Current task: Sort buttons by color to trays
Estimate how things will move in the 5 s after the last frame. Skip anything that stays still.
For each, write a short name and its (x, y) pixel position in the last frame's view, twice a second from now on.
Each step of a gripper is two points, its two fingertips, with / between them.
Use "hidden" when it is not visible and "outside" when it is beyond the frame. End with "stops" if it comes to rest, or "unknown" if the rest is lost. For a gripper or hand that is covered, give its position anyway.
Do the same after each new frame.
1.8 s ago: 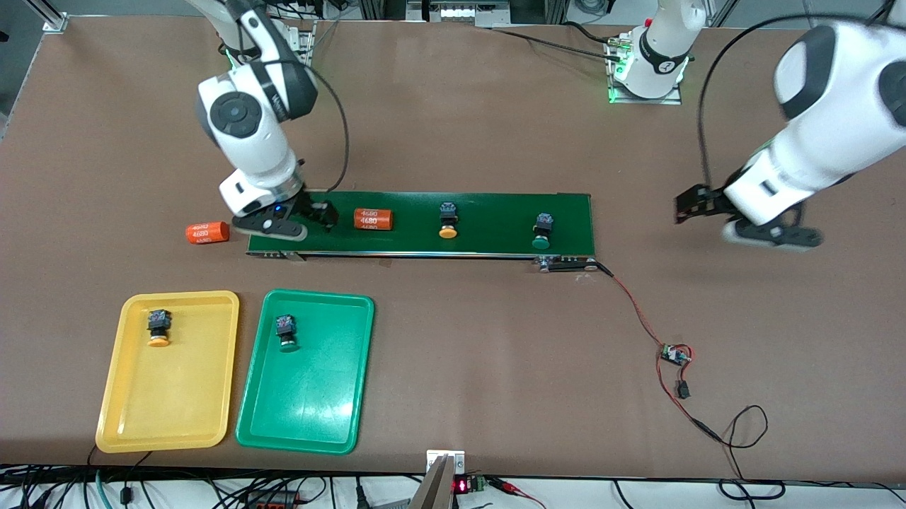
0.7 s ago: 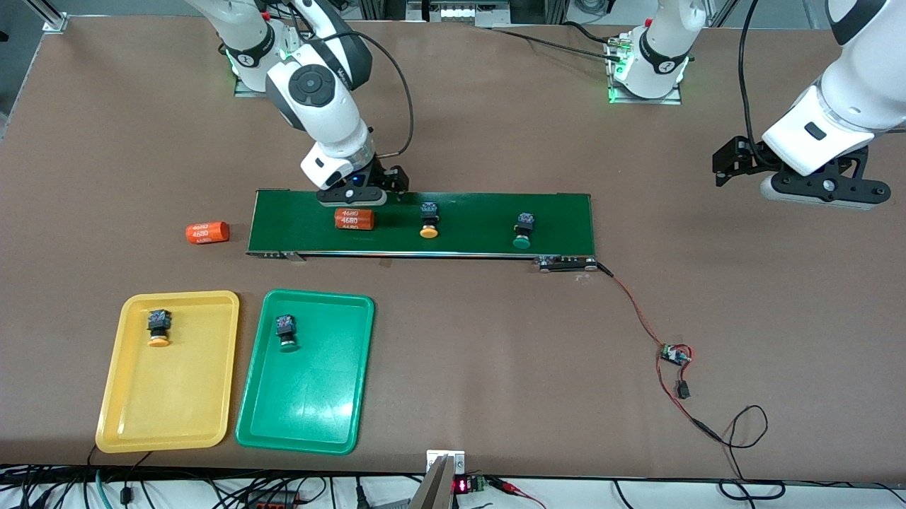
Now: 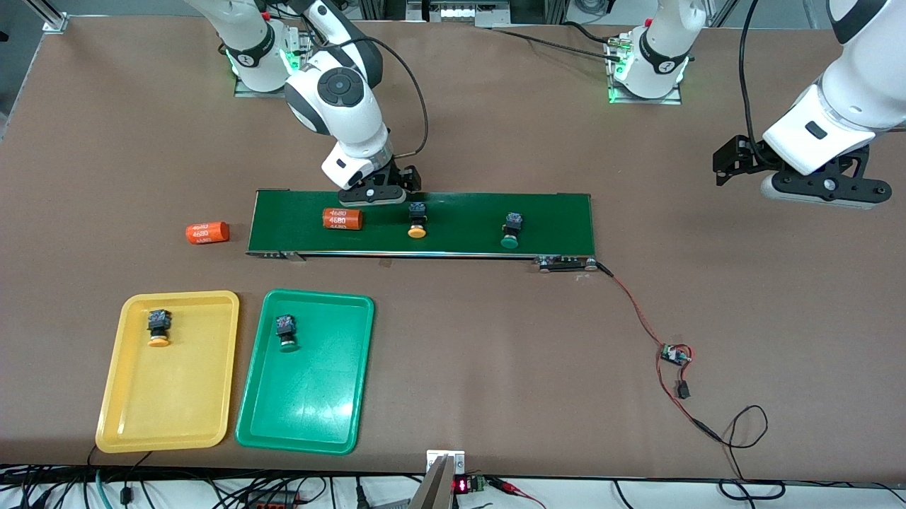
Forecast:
yellow push button: (416, 221) (408, 221) (400, 221) (392, 221) (386, 221) hidden hidden (190, 294) (191, 312) (190, 324) (188, 327)
green push button: (511, 230) (502, 230) (493, 230) (485, 230) (477, 229) (469, 229) (462, 229) (453, 229) (445, 229) (437, 229) (429, 229)
orange cylinder: (341, 218) (333, 218) (325, 218) (317, 218) (309, 218) (301, 218) (294, 218) (285, 218) (276, 217) (269, 216) (261, 216)
robot's right gripper: (371, 200)/(409, 198) (369, 203)/(407, 202) (368, 205)/(406, 205) (365, 211)/(403, 213) (372, 219)/(400, 221) (367, 227)/(385, 229) (289, 266)/(309, 269) (203, 289)/(224, 289) (183, 314)/(202, 312) (168, 329)/(187, 326) (169, 331)/(189, 328)

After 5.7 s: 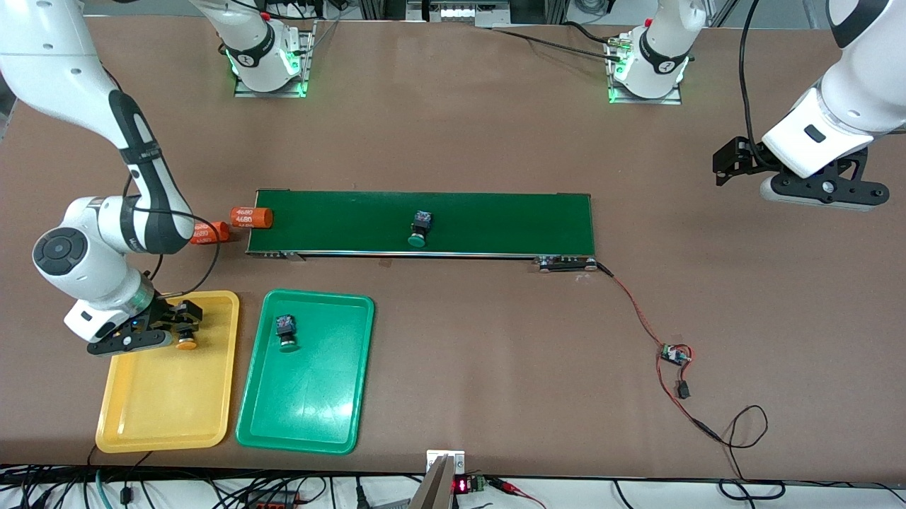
green push button: (419, 229) (411, 229) (403, 229) (394, 228) (386, 228) (378, 228) (369, 228) (360, 228) (351, 228) (343, 228) (314, 247)
orange cylinder: (251, 216) (239, 214) (234, 206) (234, 206) (234, 206) (234, 206) (234, 206) (234, 206) (234, 206) (234, 206) hidden
robot's right gripper: (151, 332)/(194, 326) (182, 280)/(228, 281) (236, 221)/(277, 226) (312, 188)/(350, 198) (328, 190)/(364, 199) (335, 196)/(371, 204) (334, 199)/(371, 206) (328, 206)/(364, 214) (327, 218)/(362, 226) (328, 221)/(358, 227) (329, 230)/(345, 234)

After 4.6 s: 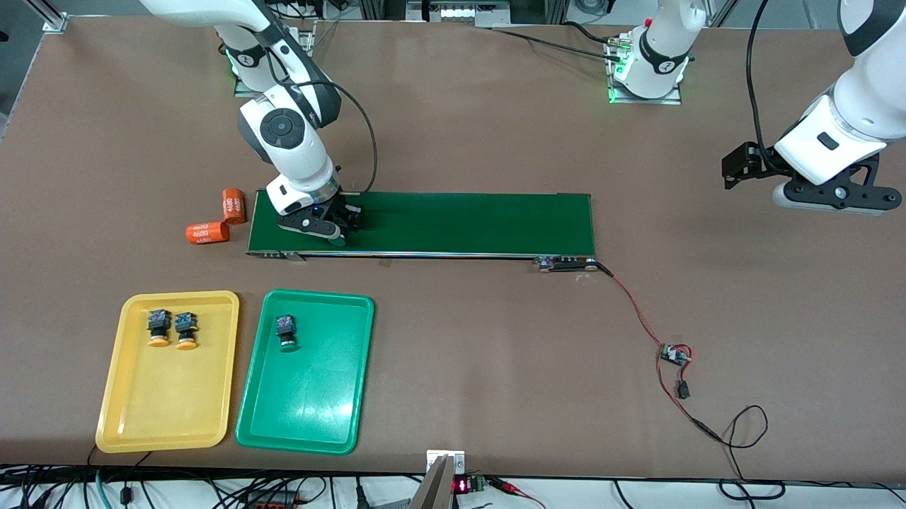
green push button: (341, 228) (308, 251) (275, 275) (294, 314) (315, 333) (316, 340) stops
robot's right gripper: (329, 223)/(355, 228) (325, 234)/(341, 238) (266, 274)/(285, 276) (288, 311)/(306, 313) (312, 336)/(328, 337) (299, 339)/(328, 341) (263, 332)/(305, 335) (146, 271)/(197, 275) (57, 188)/(113, 195) (58, 155)/(113, 162) (56, 145)/(111, 152)

